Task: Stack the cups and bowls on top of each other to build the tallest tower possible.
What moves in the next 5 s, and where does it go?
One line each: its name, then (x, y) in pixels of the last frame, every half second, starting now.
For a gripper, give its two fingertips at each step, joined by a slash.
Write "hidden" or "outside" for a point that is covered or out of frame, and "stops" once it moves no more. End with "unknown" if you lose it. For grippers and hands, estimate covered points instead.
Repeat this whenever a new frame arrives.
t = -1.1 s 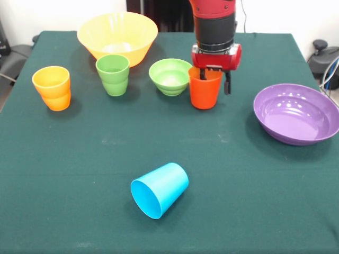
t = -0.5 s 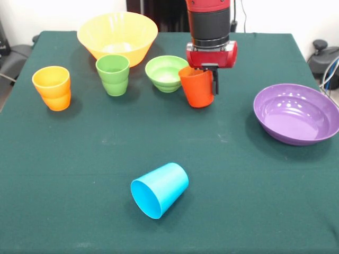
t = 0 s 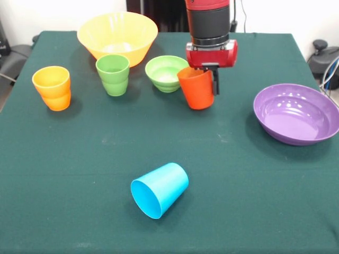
red-orange cup: (197, 87) (211, 92) (231, 93) (242, 102) (247, 99) (258, 86) (254, 76) (251, 78) (252, 73) (250, 75) (249, 77)
gripper: (215, 95)/(215, 95) (231, 98)/(231, 98) (254, 99)/(254, 99) (266, 110)/(266, 110) (273, 107)/(273, 107) (282, 91)/(282, 91) (275, 85)/(275, 85) (270, 88)/(270, 88) (270, 83)/(270, 83) (265, 88)/(265, 88) (266, 88)/(266, 88)

